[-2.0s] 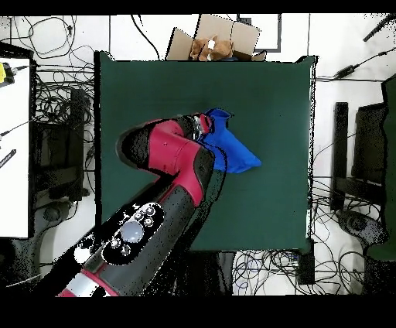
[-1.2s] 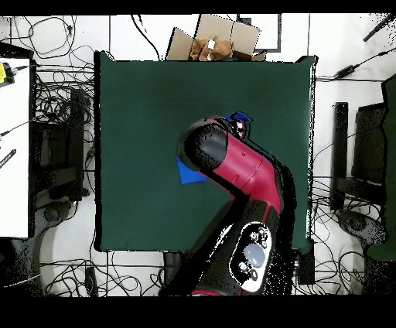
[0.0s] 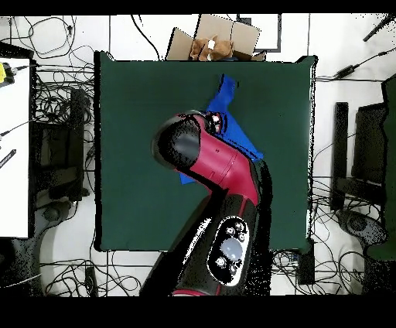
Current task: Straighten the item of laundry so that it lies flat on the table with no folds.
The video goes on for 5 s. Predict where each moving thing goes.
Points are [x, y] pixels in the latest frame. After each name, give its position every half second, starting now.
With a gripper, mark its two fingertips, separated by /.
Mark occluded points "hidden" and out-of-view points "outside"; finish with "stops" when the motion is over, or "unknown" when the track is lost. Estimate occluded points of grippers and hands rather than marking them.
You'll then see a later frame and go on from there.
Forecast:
gripper: [201, 115]/[215, 114] [201, 111]/[215, 110] [197, 93]/[211, 91] [203, 92]/[216, 90] [215, 88]/[228, 87] [216, 88]/[229, 88] [211, 88]/[223, 88] [205, 91]/[218, 91] [200, 100]/[213, 101] [185, 105]/[198, 105] [177, 107]/[189, 107]

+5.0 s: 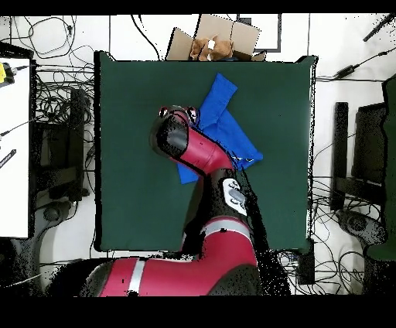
gripper: [177, 107]/[189, 107] [206, 110]/[218, 112] [216, 113]/[229, 114] [211, 114]/[223, 115] [211, 116]/[223, 118] [211, 119]/[222, 121] [210, 121]/[222, 123] [210, 121]/[222, 123] [207, 117]/[219, 118] [203, 107]/[215, 109] [206, 107]/[218, 108]

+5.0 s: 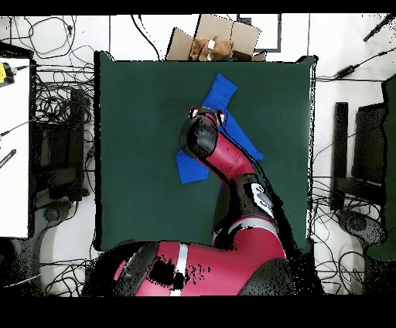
blue T-shirt: [217, 136] [217, 136] [217, 136] [217, 135] [216, 135] [215, 134] [211, 130] stops
gripper: [205, 107]/[217, 108] [213, 106]/[225, 108] [216, 108]/[227, 111] [206, 113]/[217, 115] [204, 111]/[216, 112] [203, 108]/[214, 110] [182, 95]/[194, 97] [151, 83]/[162, 85] [149, 71]/[160, 76] [179, 68]/[191, 73] [207, 68]/[219, 74]

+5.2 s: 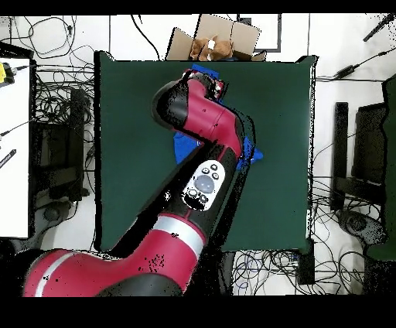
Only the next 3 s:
gripper: [210, 72]/[222, 77] [212, 88]/[225, 93] [207, 95]/[220, 98] [204, 96]/[217, 98] [203, 95]/[215, 98] [201, 99]/[213, 102] [199, 103]/[211, 106]

